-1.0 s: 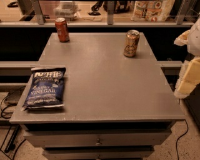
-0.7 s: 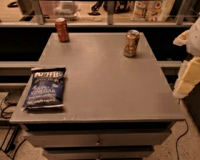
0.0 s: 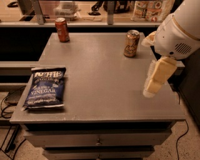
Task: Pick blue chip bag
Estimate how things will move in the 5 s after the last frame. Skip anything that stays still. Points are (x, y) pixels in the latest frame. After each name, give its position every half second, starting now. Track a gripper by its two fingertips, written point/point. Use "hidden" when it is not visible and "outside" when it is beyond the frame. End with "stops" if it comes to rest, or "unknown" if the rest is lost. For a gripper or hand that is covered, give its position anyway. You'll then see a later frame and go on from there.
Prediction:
robot gripper: (148, 95)/(142, 43) (124, 99)/(118, 48) (121, 100)/(115, 48) (109, 99)/(104, 48) (87, 96)/(83, 47) (59, 98)/(55, 50) (47, 104)/(45, 58) (44, 113)/(44, 68) (41, 122)/(44, 79) (38, 124)/(44, 80) (38, 125)/(44, 81)

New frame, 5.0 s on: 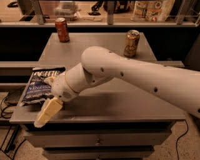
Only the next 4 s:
blue chip bag: (44, 86) (44, 87) (40, 92) (40, 92) (42, 89) (45, 84) (48, 80) (54, 55) (59, 31)
robot gripper: (38, 125)/(44, 81) (36, 117)/(44, 82) (34, 107)/(39, 88) (33, 105)/(38, 88) (35, 99)/(40, 83) (39, 91)/(43, 76) (42, 83)/(46, 69) (47, 58)/(52, 43) (52, 34)/(57, 18)

